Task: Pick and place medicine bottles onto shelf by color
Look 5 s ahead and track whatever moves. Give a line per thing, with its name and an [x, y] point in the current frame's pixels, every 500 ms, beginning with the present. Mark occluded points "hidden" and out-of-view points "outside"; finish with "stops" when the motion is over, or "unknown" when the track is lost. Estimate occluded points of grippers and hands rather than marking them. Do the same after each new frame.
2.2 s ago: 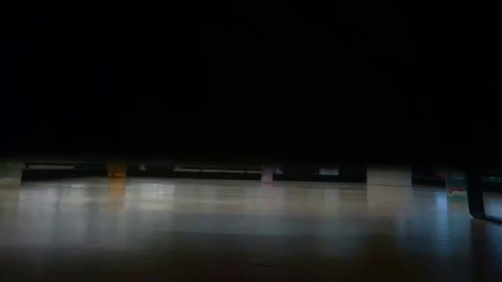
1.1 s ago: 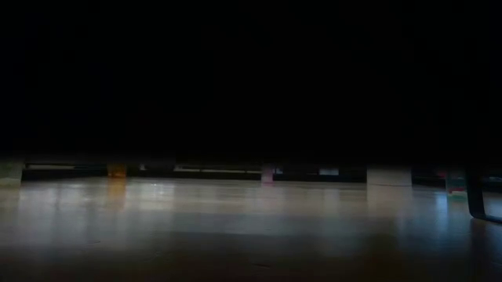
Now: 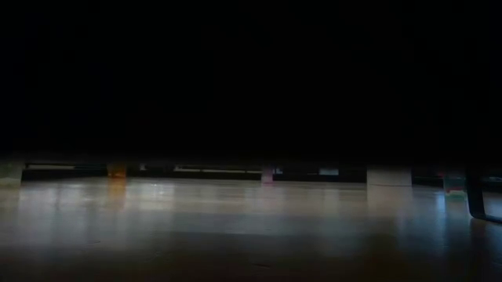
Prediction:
small green medicine bottle: [455, 176] hidden hidden hidden [294, 164] [291, 169] [282, 172] stops

